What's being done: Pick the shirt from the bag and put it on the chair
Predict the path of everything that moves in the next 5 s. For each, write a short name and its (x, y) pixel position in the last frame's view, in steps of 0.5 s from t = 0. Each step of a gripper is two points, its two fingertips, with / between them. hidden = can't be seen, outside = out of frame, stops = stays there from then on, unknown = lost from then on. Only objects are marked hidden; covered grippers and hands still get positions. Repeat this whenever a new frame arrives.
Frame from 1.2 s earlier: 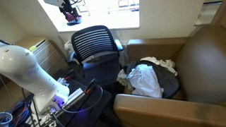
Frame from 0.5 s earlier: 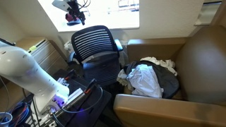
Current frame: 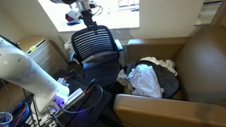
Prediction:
light blue shirt: (145, 81) (145, 81) (145, 81) (145, 81) (145, 81) (145, 81) (145, 81) (145, 81) (146, 81) (146, 80) (144, 75)
gripper: (97, 35)/(91, 31) (112, 51)/(108, 46) (118, 55)/(114, 50) (126, 68)/(123, 61) (127, 73)/(121, 68) (132, 79)/(125, 74) (130, 81)/(123, 77) (140, 80)/(134, 76) (139, 80)/(136, 77) (137, 76)/(137, 76) (144, 52)/(143, 52)

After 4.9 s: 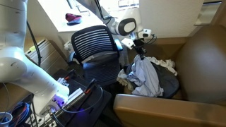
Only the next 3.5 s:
light blue shirt: (145, 78) (142, 69) (138, 63) (128, 49) (109, 40) (97, 39) (87, 44) (96, 46)
gripper: (142, 60)/(142, 60) (139, 35)/(139, 35) (134, 27)/(133, 27) outside outside (69, 6)/(69, 6) (60, 13)/(60, 12) (84, 13)/(84, 13)

